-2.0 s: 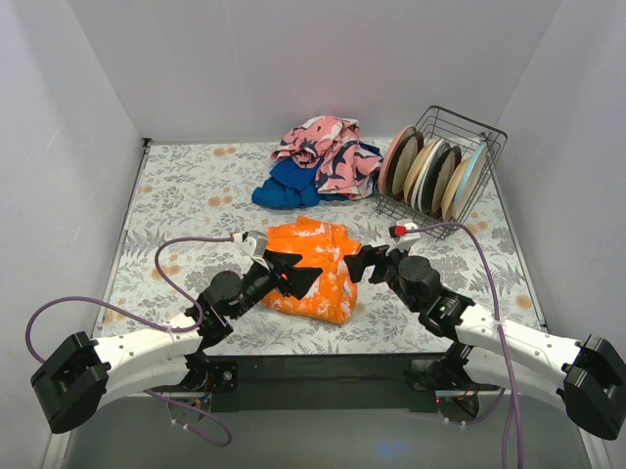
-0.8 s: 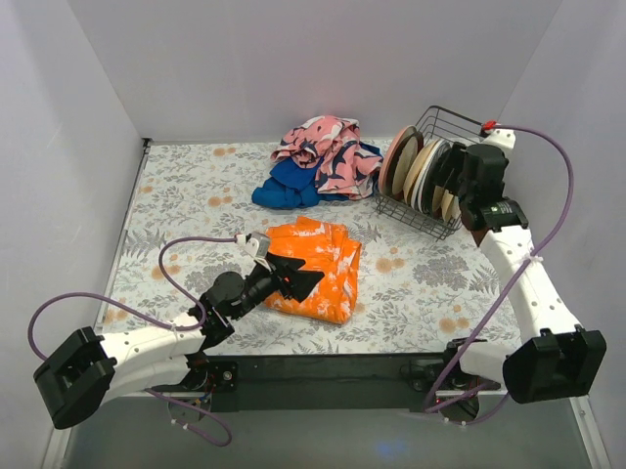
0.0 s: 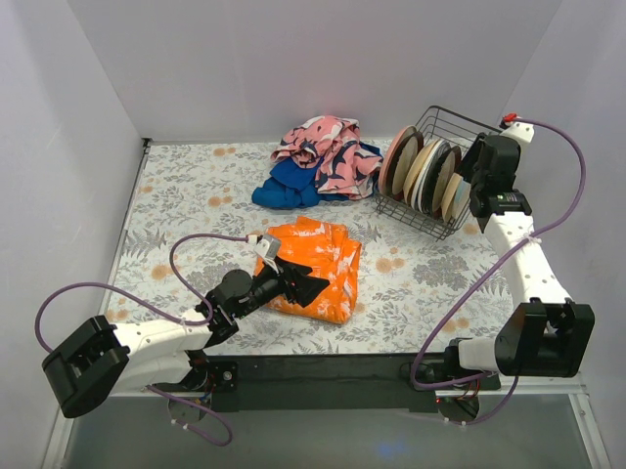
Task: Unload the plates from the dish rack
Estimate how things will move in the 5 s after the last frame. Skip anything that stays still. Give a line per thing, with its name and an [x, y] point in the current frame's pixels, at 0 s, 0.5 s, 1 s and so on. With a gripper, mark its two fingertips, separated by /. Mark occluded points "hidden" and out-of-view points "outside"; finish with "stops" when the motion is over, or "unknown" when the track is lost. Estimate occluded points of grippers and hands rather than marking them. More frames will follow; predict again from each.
robot's right gripper: [467, 159]/[484, 166] [466, 161]/[482, 168] [471, 167]/[486, 174] [473, 167]/[486, 174] [474, 169]/[487, 177] [471, 173]/[483, 181] [472, 176]/[481, 181] [471, 175]/[482, 180] [470, 175]/[479, 179] [471, 177]/[476, 179] [475, 174]/[480, 176]

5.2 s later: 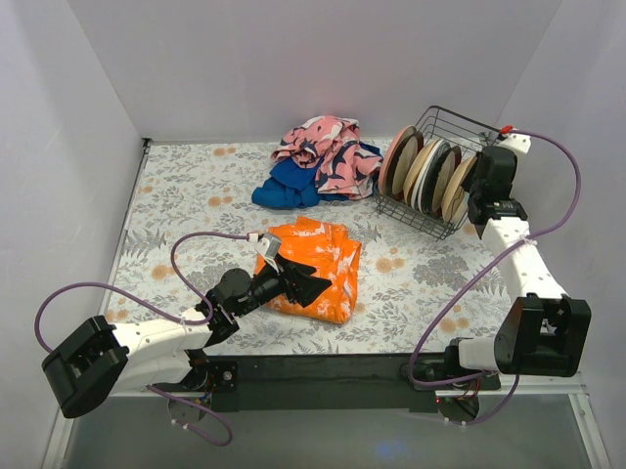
blue and cream plate: [471, 184] [473, 187] [475, 190] [473, 196] [461, 209] [445, 231] [430, 254] [417, 274] [422, 284] [430, 290] [429, 292]
robot's left gripper: [316, 268]/[331, 280] [316, 268]/[331, 280] [315, 268]/[331, 280] [315, 267]/[331, 279] [313, 266]/[330, 277] [310, 262]/[327, 274] [309, 260]/[326, 271] [295, 254]/[313, 263] [281, 251]/[300, 256] stops
robot's right gripper: [476, 173]/[481, 175] [479, 169]/[484, 171] [484, 169]/[489, 171] [478, 173]/[483, 175] [469, 185]/[474, 187] [458, 202]/[463, 204] [422, 235]/[426, 236] [398, 249]/[403, 248] [399, 265]/[404, 264] [403, 280]/[407, 278] [393, 287]/[401, 283]

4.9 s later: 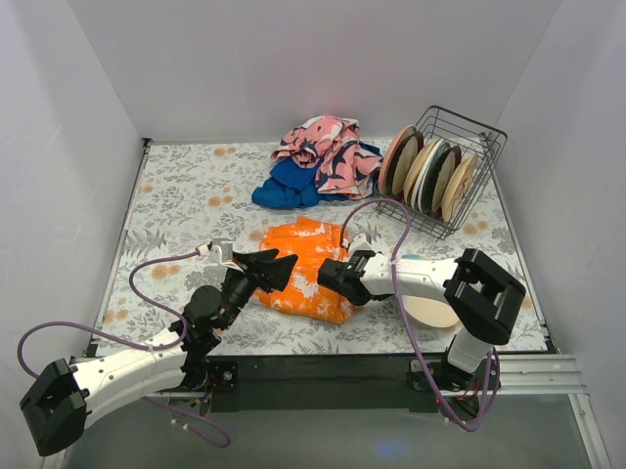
tan plate with bird pattern: [459, 188] [459, 188] [459, 188] [459, 188] [459, 188] [459, 188] [459, 188] [459, 188] [458, 188] [460, 182] [470, 167]
robot's left gripper: [277, 249]/[296, 254] [277, 250]/[297, 255] [278, 251]/[298, 256] [279, 252]/[298, 256] [280, 254]/[302, 260] [289, 258]/[309, 266] [292, 259]/[311, 268] stops
robot's right gripper: [395, 285]/[401, 282] [388, 290]/[397, 285] [379, 292]/[389, 288] [374, 289]/[385, 284] [384, 229]/[419, 229] [446, 180]/[469, 189] [450, 182]/[463, 187] [445, 182]/[453, 185] [449, 185]/[449, 185] [449, 183]/[449, 183] [458, 169]/[458, 169]

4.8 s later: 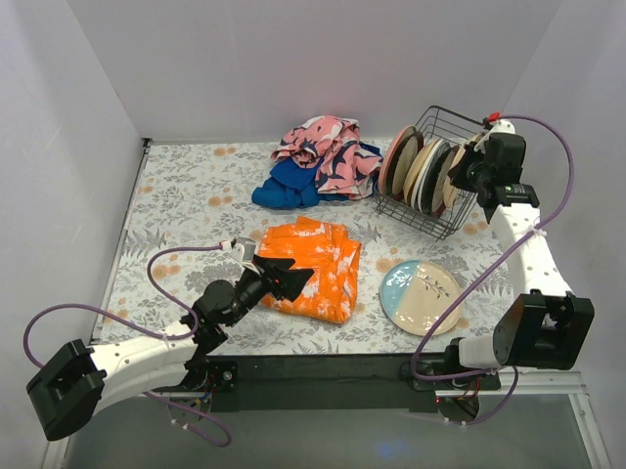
tan plate with bird pattern: [464, 171] [483, 159] [449, 143] [367, 164] [342, 224] [322, 256] [312, 268] [314, 270] [312, 266] [255, 210] [217, 172]
robot's left gripper: [294, 259]/[313, 268] [291, 257]/[310, 265] [293, 254]/[313, 257] [282, 234]/[304, 229] [269, 261]/[288, 254] [272, 277]/[291, 269] [279, 281]/[291, 277] [288, 278]/[292, 277] [286, 271]/[290, 269] [252, 219]/[254, 216] [194, 196]/[195, 192]
robot's right gripper: [453, 171]/[453, 171] [470, 161]/[470, 161] [437, 153]/[437, 153] [365, 187]/[365, 187] [346, 259]/[346, 259] [327, 293]/[327, 293] [320, 298]/[320, 298] [319, 304]/[319, 300] [309, 322]/[317, 293] [311, 309]/[332, 275] [328, 287]/[356, 262]

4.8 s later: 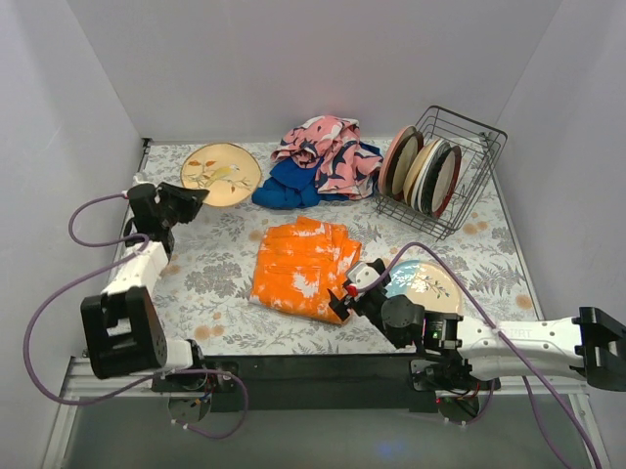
tan plate with bird pattern: [221, 175] [212, 167] [208, 165] [211, 167] [211, 166] [212, 167] [213, 166] [214, 165] stops
robot's left gripper: [206, 194]/[207, 190] [193, 191]/[193, 187] [196, 182]/[196, 179] [197, 180]/[199, 173] [194, 183]/[197, 172] [190, 187]/[194, 175] [192, 185]/[194, 181] [203, 184]/[204, 181] [194, 188]/[200, 171] [210, 154]/[220, 138] [277, 219]/[292, 212]
robot's right gripper: [327, 288]/[355, 262] [326, 287]/[354, 263] [324, 288]/[352, 264] [323, 291]/[351, 267] [325, 287]/[353, 263] [326, 286]/[354, 263] [325, 286]/[353, 263] [325, 287]/[353, 264] [324, 287]/[352, 264] [327, 282]/[357, 262] [351, 256]/[385, 245]

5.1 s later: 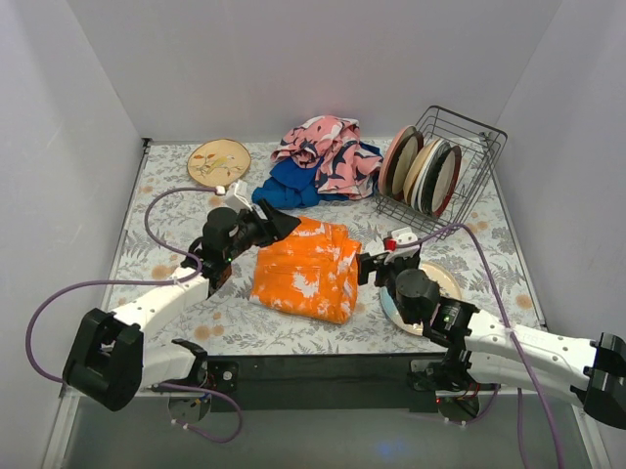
robot's left gripper: [285, 225]/[300, 220] [312, 251]/[327, 254] [285, 244]/[300, 247] [288, 247]/[302, 249] [291, 249]/[305, 252] stops
robot's right gripper: [356, 254]/[390, 244] [382, 206]/[416, 204] [436, 166]/[463, 171] [428, 178]/[443, 182] [430, 176]/[441, 178] [430, 174]/[437, 176] [430, 174]/[435, 175] [432, 173]/[436, 174] stops

